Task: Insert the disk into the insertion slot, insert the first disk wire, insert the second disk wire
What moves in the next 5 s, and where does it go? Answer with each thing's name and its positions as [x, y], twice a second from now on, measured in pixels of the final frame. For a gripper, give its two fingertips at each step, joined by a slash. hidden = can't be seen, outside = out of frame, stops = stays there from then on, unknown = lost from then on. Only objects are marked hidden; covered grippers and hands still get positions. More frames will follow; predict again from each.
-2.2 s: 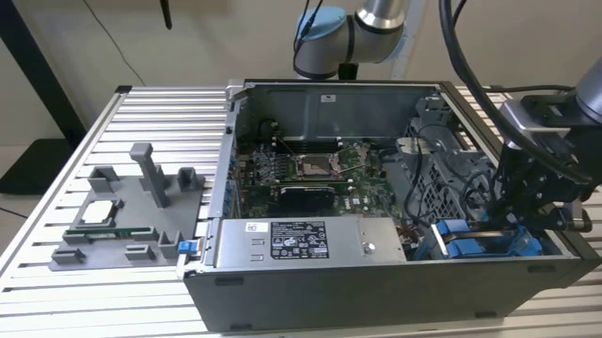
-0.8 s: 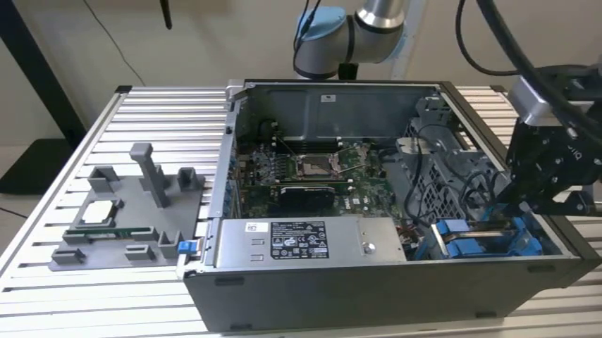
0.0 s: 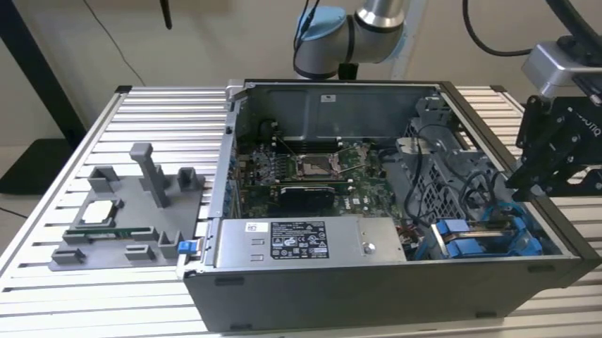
gripper: [510, 155]/[546, 214] [512, 154]/[548, 213] [518, 151]/[554, 209] [521, 148]/[556, 206] [520, 148]/[555, 206] [521, 148]/[556, 205] [517, 146]/[550, 201] [513, 147]/[545, 202] [512, 148]/[545, 202] [520, 179]/[520, 179] [520, 179]/[520, 179]

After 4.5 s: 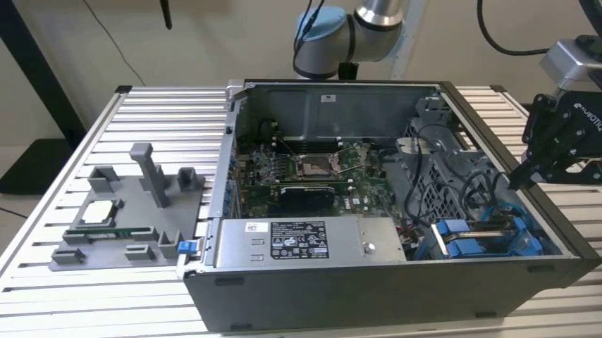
black disk cable: [483, 189] [483, 189] [483, 189] [483, 189] [484, 187] [485, 184] [487, 179] [487, 177] [487, 176] [483, 175] [480, 175]
gripper: [520, 179]/[520, 179] [520, 179]/[520, 179] [520, 179]/[520, 179] [520, 179]/[520, 179] [521, 177]/[521, 177] [526, 169]/[526, 169] [530, 162]/[530, 162] [531, 157]/[531, 157] [529, 156]/[529, 156] [526, 155]/[526, 155] [518, 155]/[518, 155]

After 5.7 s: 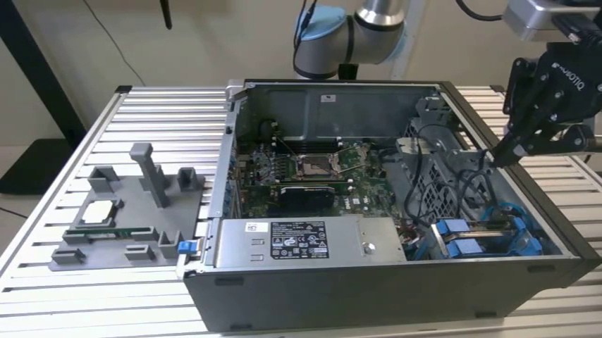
black disk cable: [475, 175] [472, 177] [468, 181] [468, 181] [468, 183] [466, 186] [464, 190] [464, 194] stops
gripper: [505, 156]/[505, 156] [495, 158]/[495, 158] [489, 160]/[489, 160] [487, 160]/[487, 160] [486, 161]/[486, 161] [483, 166]/[483, 166] [481, 172]/[481, 172] [479, 178]/[479, 178] [479, 182]/[479, 182] stops

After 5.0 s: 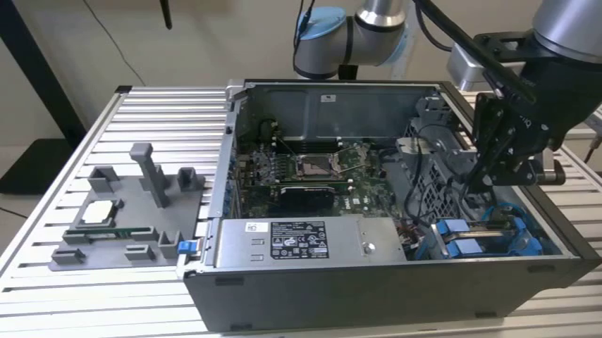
gripper: [478, 184]/[478, 184] [477, 186]/[477, 186] [476, 187]/[476, 187] [475, 192]/[475, 192] [480, 198]/[480, 198] [482, 203]/[482, 203] [485, 206]/[485, 206] [488, 207]/[488, 207] stops

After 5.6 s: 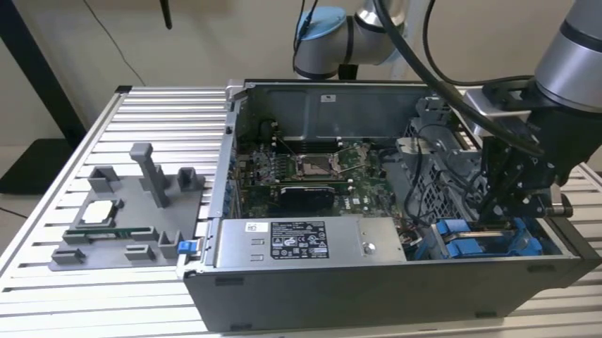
gripper: [490, 212]/[490, 212] [490, 213]/[490, 213] [489, 214]/[489, 214] [488, 215]/[488, 215] [477, 184]/[510, 239] [481, 178]/[516, 233] [487, 169]/[524, 224] [492, 161]/[531, 217] [497, 153]/[538, 209] [501, 147]/[544, 203] [502, 145]/[545, 201]

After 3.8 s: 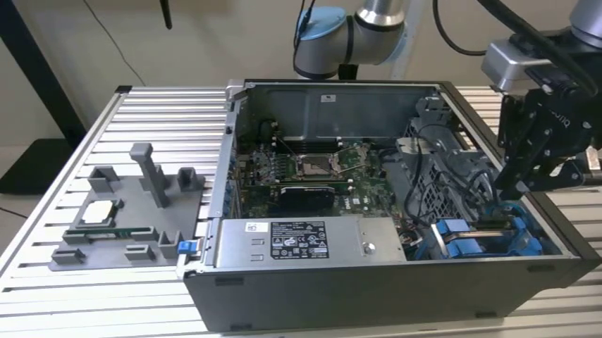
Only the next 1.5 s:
gripper: [495, 156]/[535, 212] [500, 149]/[542, 205] [502, 145]/[545, 201] [502, 145]/[545, 201]

